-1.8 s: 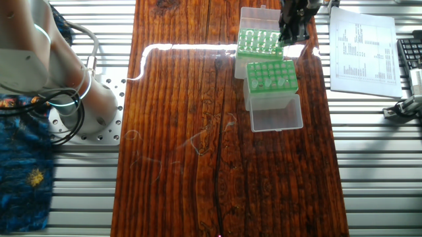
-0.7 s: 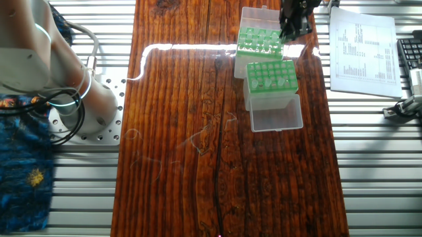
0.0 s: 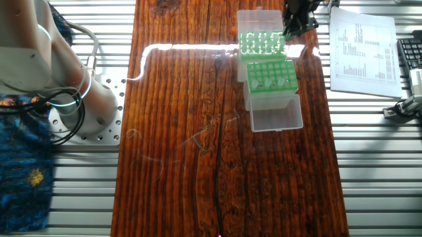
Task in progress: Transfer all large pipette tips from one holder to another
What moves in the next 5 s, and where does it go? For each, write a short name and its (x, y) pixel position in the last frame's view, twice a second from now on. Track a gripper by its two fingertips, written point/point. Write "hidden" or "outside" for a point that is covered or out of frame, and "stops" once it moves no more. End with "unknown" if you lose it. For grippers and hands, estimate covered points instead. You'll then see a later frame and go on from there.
large translucent pipette tip: (280, 51) (281, 50) (283, 48) (285, 45) (287, 41) (291, 37) (292, 33) (294, 30) (299, 26) (302, 28) (305, 29)
gripper: (287, 37)/(288, 39) (287, 36)/(288, 38) (290, 34)/(291, 36) (291, 31)/(292, 33) (294, 28)/(295, 30) (298, 22)/(300, 24) (299, 18)/(300, 20) (304, 13)/(305, 15) (309, 7)/(311, 9) (311, 6)/(313, 8) (314, 12)/(316, 14)

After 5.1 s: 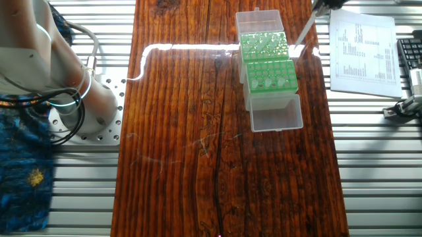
large translucent pipette tip: (306, 30) (311, 45) (312, 53) (313, 61) (307, 64) (307, 65) (307, 65) (306, 66) (293, 84) (290, 89) (290, 89)
gripper: (315, 14)/(318, 16) (319, 28)/(322, 30) (322, 35)/(325, 37) (319, 41)/(322, 43) (314, 45)/(317, 47) (314, 47)/(317, 49) (314, 48)/(317, 50) (313, 49)/(316, 51) (312, 49)/(315, 52) (309, 41)/(315, 47) (302, 27)/(307, 32)

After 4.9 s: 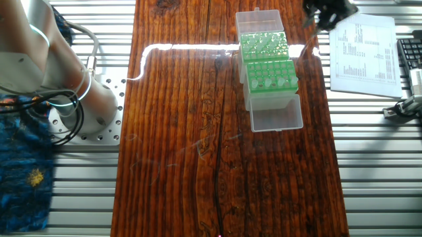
gripper: (304, 27)/(310, 33) (290, 26)/(295, 32) (281, 22)/(285, 28) (283, 30)/(286, 35) (280, 35)/(283, 40) (280, 35)/(282, 41) (279, 36)/(282, 41) (278, 37)/(281, 42) (277, 37)/(280, 42) (278, 39)/(279, 41) (278, 36)/(279, 38)

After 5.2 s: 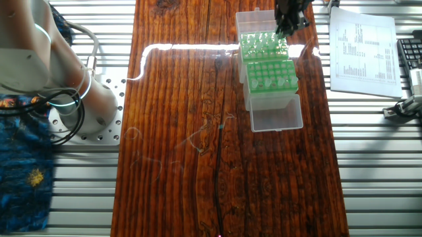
large translucent pipette tip: (272, 49) (275, 47) (278, 44) (282, 38) (285, 30) (287, 26) (288, 24) (288, 23) (285, 36) (281, 48) (281, 50)
gripper: (279, 35)/(280, 37) (280, 33)/(281, 36) (285, 30)/(286, 32) (287, 23)/(289, 25) (291, 15)/(292, 17) (298, 4)/(300, 6) outside/(303, 0) (295, 2)/(297, 5) (290, 19)/(292, 21) (287, 29)/(290, 31) (287, 29)/(290, 31)

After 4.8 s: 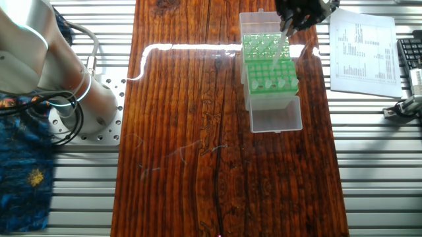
large translucent pipette tip: (279, 50) (284, 51) (278, 56) (270, 58) (266, 59) (264, 60) (263, 61) (263, 61) (265, 64) (262, 73) (259, 81)
gripper: (284, 30)/(287, 32) (289, 33)/(292, 35) (282, 38)/(285, 40) (274, 39)/(277, 41) (271, 41)/(274, 43) (268, 42)/(271, 44) (267, 43)/(270, 45) (268, 43)/(270, 45) (269, 44)/(272, 46) (269, 45)/(272, 47) (265, 44)/(272, 49)

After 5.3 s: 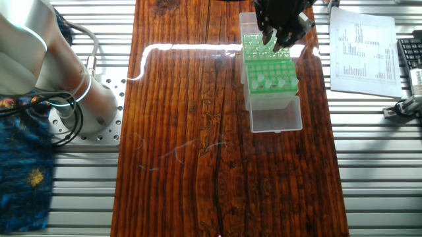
gripper: (269, 40)/(276, 45) (278, 31)/(284, 36) (280, 26)/(286, 31) (276, 24)/(281, 28) (274, 30)/(279, 35) (274, 32)/(279, 36) (274, 31)/(279, 36) (272, 34)/(277, 38) stops

